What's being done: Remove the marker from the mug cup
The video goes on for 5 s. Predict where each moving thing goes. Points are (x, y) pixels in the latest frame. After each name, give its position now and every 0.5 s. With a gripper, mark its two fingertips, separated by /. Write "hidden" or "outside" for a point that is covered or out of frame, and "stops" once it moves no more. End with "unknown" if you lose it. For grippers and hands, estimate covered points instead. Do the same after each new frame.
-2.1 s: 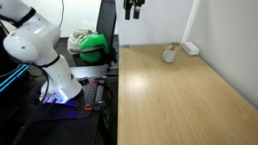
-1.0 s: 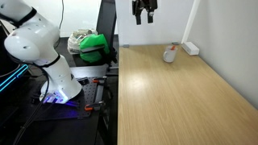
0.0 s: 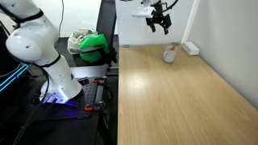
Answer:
gripper: (167, 33)/(155, 32) (166, 35)/(155, 32) (168, 35)/(157, 31) (169, 35)/(158, 32) (169, 36)/(159, 33) (168, 39)/(158, 36) (169, 42)/(160, 39) (171, 44)/(163, 40) (171, 44)/(163, 40) (171, 44)/(163, 40) (174, 45)/(166, 40)

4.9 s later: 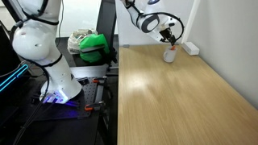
gripper: (173, 45)/(165, 40) (175, 46)/(167, 41) (173, 46)/(166, 42) (174, 46)/(166, 42) (174, 47)/(165, 43) (171, 47)/(166, 44) (171, 46)/(168, 44) (174, 46)/(171, 45) stops

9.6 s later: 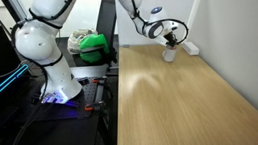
marker with orange cap: (171, 51) (172, 49) (172, 47) (173, 43) (173, 40) (174, 34) (180, 26) (185, 18) (189, 11) (193, 8) (198, 5)
gripper: (173, 46)/(172, 45) (174, 44)/(172, 43) (174, 42)/(173, 41) (174, 38)/(173, 38) (174, 34)/(173, 33) (175, 28)/(174, 28) (179, 20)/(177, 20) (185, 11)/(184, 11) (190, 3)/(188, 4) outside outside

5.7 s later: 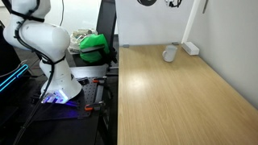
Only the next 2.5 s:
marker with orange cap: (207, 1) (196, 14) (185, 27) (177, 41) (169, 56) (163, 68)
gripper: outside outside (188, 19)/(188, 17) (179, 31)/(176, 23) (177, 34)/(173, 25) (176, 34)/(173, 25)

